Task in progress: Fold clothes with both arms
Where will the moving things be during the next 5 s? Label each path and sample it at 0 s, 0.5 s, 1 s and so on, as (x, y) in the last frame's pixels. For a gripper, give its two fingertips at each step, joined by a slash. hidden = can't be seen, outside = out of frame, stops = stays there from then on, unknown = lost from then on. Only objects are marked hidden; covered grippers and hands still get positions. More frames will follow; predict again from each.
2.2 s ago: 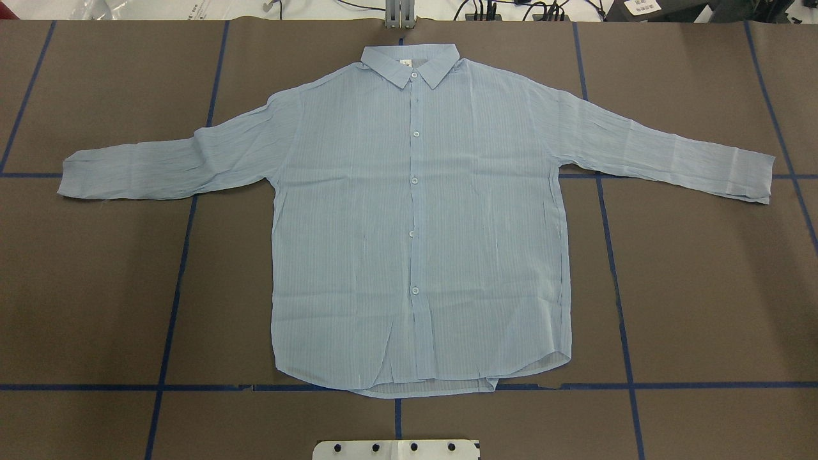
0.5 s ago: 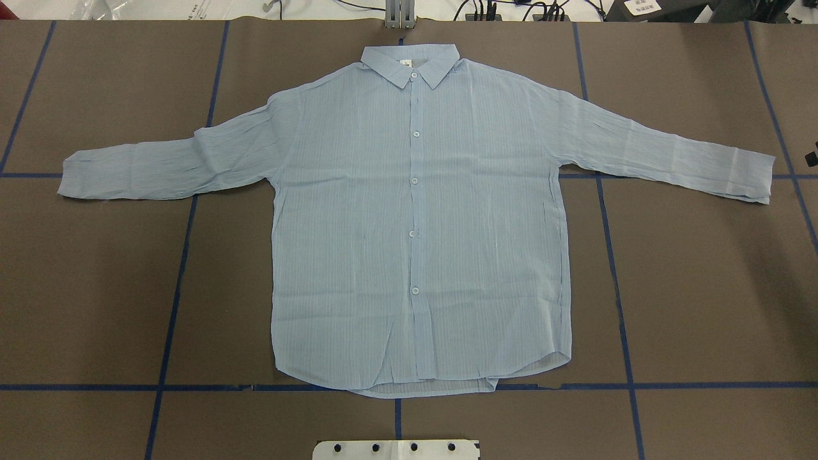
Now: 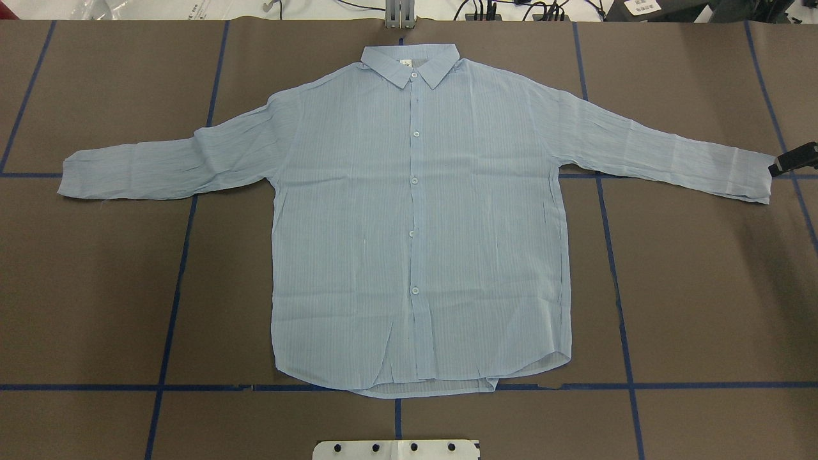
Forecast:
robot's right gripper: (762, 174)/(800, 166) (741, 190)/(778, 181) (743, 194)/(778, 186) (743, 190)/(777, 183) (748, 192)/(779, 185) (752, 193)/(774, 188) (754, 195)/(776, 191) (754, 195)/(775, 191) (764, 186)/(766, 185) (759, 152)/(760, 151) (705, 105)/(707, 105)

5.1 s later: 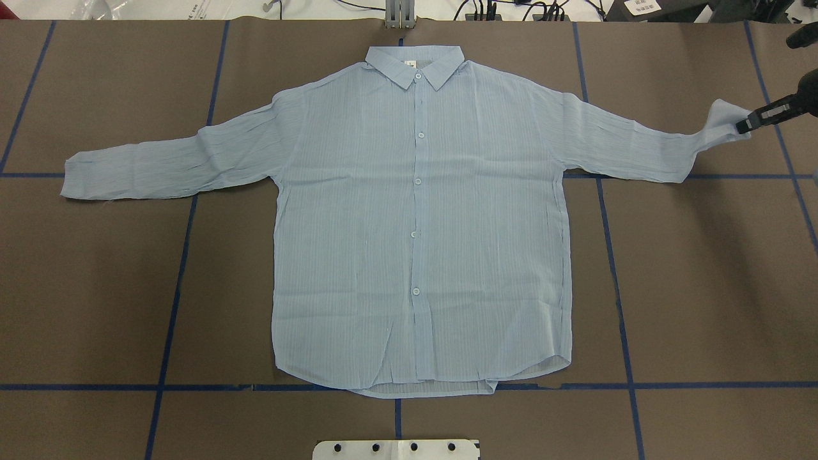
light blue button-up shirt: (417, 215) (402, 216) (392, 220) stops
robot's right gripper: (692, 101)/(694, 101) (549, 75)/(551, 75) (424, 79)/(426, 79) (385, 109)/(389, 107) (351, 127)/(383, 114) (353, 130)/(396, 115) (366, 136)/(409, 131) (378, 139)/(420, 137) (370, 139)/(411, 137) (366, 139)/(407, 137) (356, 138)/(397, 136)

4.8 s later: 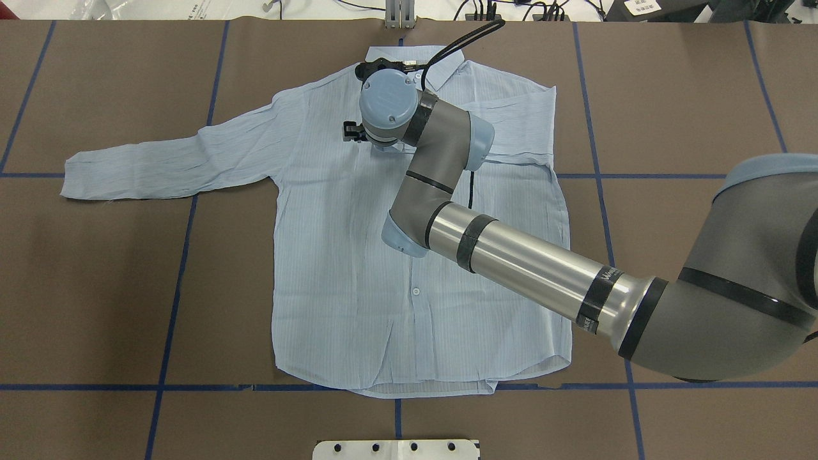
robot's left gripper: outside outside outside outside outside outside/(15, 147) (39, 191)/(80, 178) (41, 193)/(79, 181) (49, 193)/(77, 185) (55, 194)/(77, 187) (57, 193)/(75, 188)
robot's right gripper: (361, 138)/(402, 136) (347, 140)/(388, 138) (293, 131)/(337, 129) (268, 117)/(315, 117) (273, 105)/(322, 109) (314, 90)/(365, 96) (381, 87)/(434, 89) (412, 86)/(466, 87) stops

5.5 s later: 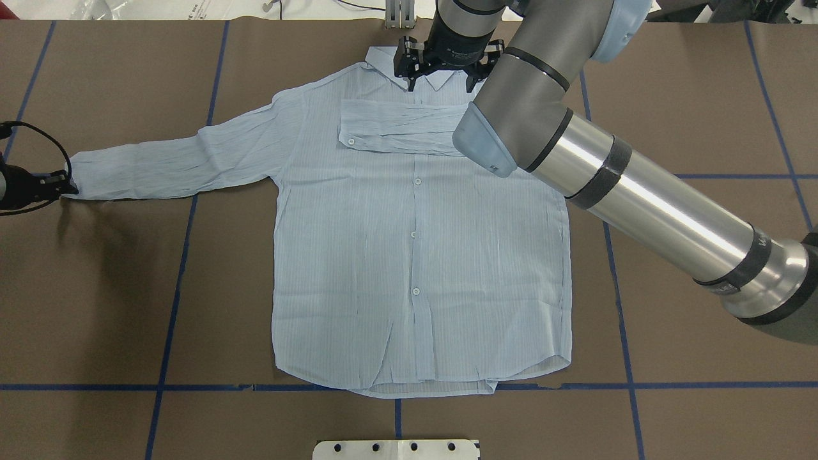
light blue button-up shirt: (391, 221) (391, 221) (392, 221) (394, 221) (402, 221) (414, 224) (423, 226) stops
robot's left gripper: (57, 195)/(75, 189) (59, 195)/(75, 190) (70, 190)/(71, 190) (85, 168)/(85, 168) (157, 102)/(157, 102) (311, 58)/(312, 58) (450, 111)/(451, 110) (464, 161)/(465, 160) (516, 205)/(528, 195) (491, 215)/(530, 186) (456, 182)/(494, 155)
robot's right gripper: (412, 87)/(466, 88) (412, 87)/(465, 88) (414, 87)/(468, 88) (471, 104)/(523, 104) (585, 113)/(636, 104) (685, 122)/(734, 112) (712, 129)/(761, 119) (716, 134)/(765, 125) (713, 133)/(763, 124) (707, 130)/(756, 121) (704, 127)/(751, 117)

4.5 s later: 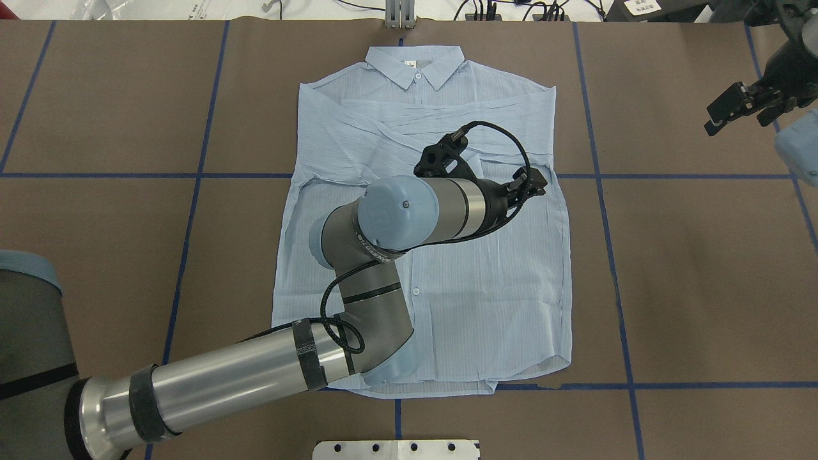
robot's left gripper: (490, 215)/(529, 185) (455, 182)/(493, 155) (435, 173)/(472, 149) (442, 178)/(478, 156) (452, 189)/(488, 167) (472, 190)/(510, 168) (523, 182)/(566, 158) (508, 180)/(550, 157) (422, 199)/(464, 178) (329, 220)/(376, 201) (272, 249)/(321, 232)
robot's right gripper: (707, 130)/(756, 121) (704, 127)/(751, 117) (702, 125)/(749, 115) (701, 123)/(748, 113) (701, 123)/(748, 113) (701, 124)/(748, 114) (703, 121)/(750, 111) (703, 122)/(751, 114) (684, 150)/(734, 148) (620, 225)/(666, 227) (571, 291)/(617, 295)

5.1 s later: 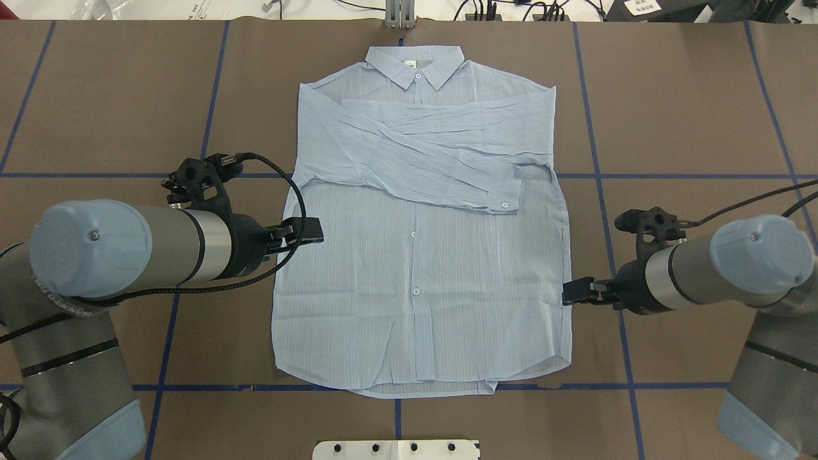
robot's left gripper: (270, 251)/(319, 235) (263, 260)/(312, 244) (265, 264)/(314, 248) (265, 264)/(314, 249) (265, 265)/(314, 250) (266, 265)/(315, 250) (266, 265)/(315, 250) (266, 265)/(315, 250) (265, 266)/(314, 250) (256, 320)/(305, 303) (248, 375)/(294, 358)
robot's right gripper: (566, 298)/(612, 302) (548, 336)/(592, 338) (553, 345)/(585, 347) (557, 348)/(579, 350) (557, 352)/(579, 353) (555, 355)/(577, 356) (558, 359)/(580, 360) (566, 361)/(571, 361) (566, 361)/(566, 361) (564, 350)/(564, 350) (563, 345)/(563, 345)

